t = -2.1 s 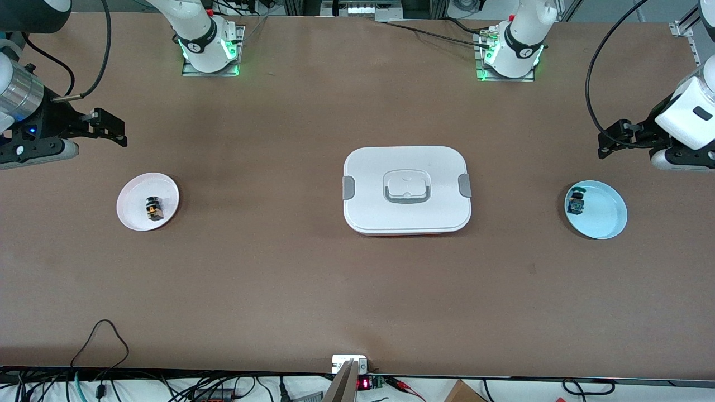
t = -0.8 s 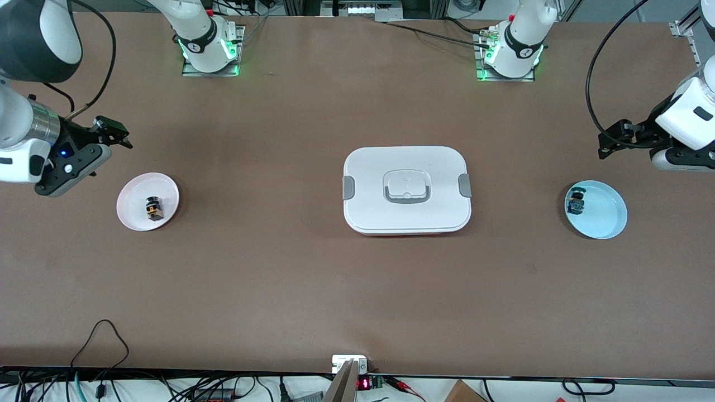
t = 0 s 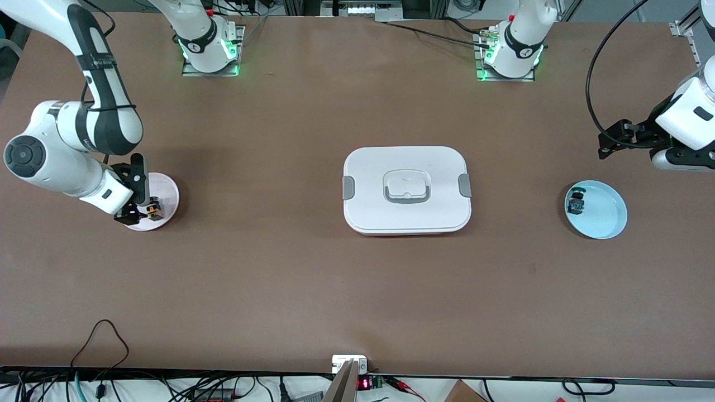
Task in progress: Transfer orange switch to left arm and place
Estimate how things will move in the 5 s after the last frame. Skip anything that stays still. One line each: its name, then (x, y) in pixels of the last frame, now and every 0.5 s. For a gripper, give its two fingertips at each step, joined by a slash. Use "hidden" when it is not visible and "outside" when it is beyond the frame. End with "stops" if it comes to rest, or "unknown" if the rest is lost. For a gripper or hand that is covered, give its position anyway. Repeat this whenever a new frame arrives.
orange and black switch: (154, 208) (154, 208) (154, 208) (154, 208) (154, 208) (156, 209) (186, 204) (251, 192) (329, 177) (379, 166) (395, 163)
robot's left gripper: (601, 155)/(648, 157) (601, 155)/(648, 157) (602, 155)/(649, 157) (604, 155)/(651, 157) (604, 155)/(651, 157) (603, 153)/(650, 155) (600, 147)/(647, 148) (585, 134)/(628, 137) (543, 132)/(572, 138) (499, 137)/(506, 149) (450, 156)/(446, 168)
robot's right gripper: (143, 216)/(141, 185) (152, 222)/(143, 195) (157, 222)/(147, 197) (155, 220)/(146, 195) (156, 217)/(148, 194) (160, 217)/(153, 198) (183, 211)/(176, 190) (263, 203)/(261, 178) (338, 191)/(340, 162) (388, 175)/(394, 144) (393, 177)/(400, 145)

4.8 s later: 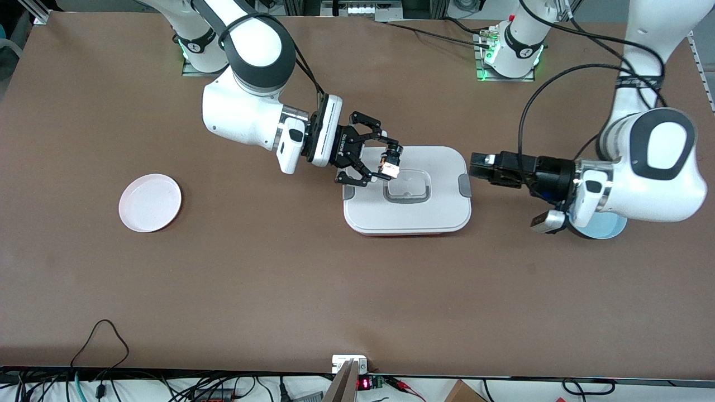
orange and black switch: (390, 163) (401, 163) (406, 164) (408, 164) (410, 166) (421, 169) (473, 175) (541, 184) (581, 193) (590, 201) (598, 209)
robot's left gripper: (472, 157)/(470, 169) (418, 152)/(411, 162) (411, 161)/(398, 166) (404, 163)/(399, 166) (405, 163)/(399, 165) (411, 167)/(408, 170) (464, 178)/(466, 183) (539, 176)/(544, 185) (601, 187)/(604, 198) (609, 207)/(610, 218) (599, 207)/(599, 217)
robot's right gripper: (389, 177)/(396, 146) (402, 179)/(410, 146) (407, 177)/(415, 144) (406, 180)/(414, 148) (406, 181)/(415, 147) (382, 196)/(393, 149) (296, 202)/(298, 154) (207, 187)/(207, 143) (163, 165)/(164, 121) (128, 144)/(149, 104) (91, 131)/(128, 105)

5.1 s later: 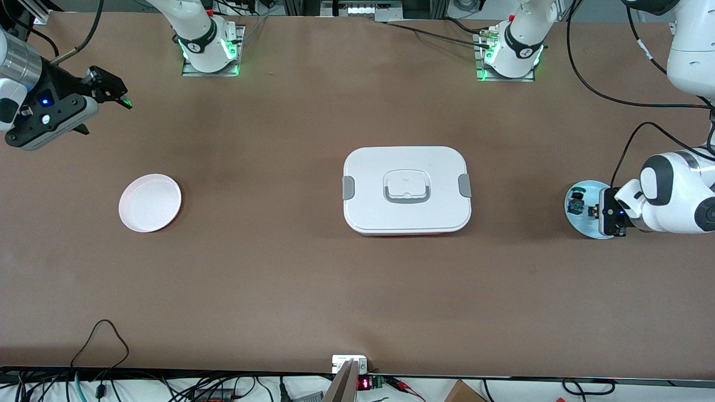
robot's left gripper: (598, 207)/(598, 217) (608, 196)/(607, 220) (620, 178)/(627, 209) (607, 160)/(627, 190) (607, 157)/(636, 183) (592, 147)/(636, 154) (607, 154)/(650, 154) (598, 149)/(641, 150) stops
robot's right gripper: (88, 130)/(127, 106) (80, 128)/(124, 113) (89, 151)/(134, 144) (106, 145)/(149, 140) (97, 143)/(140, 140) (90, 152)/(134, 149) stops

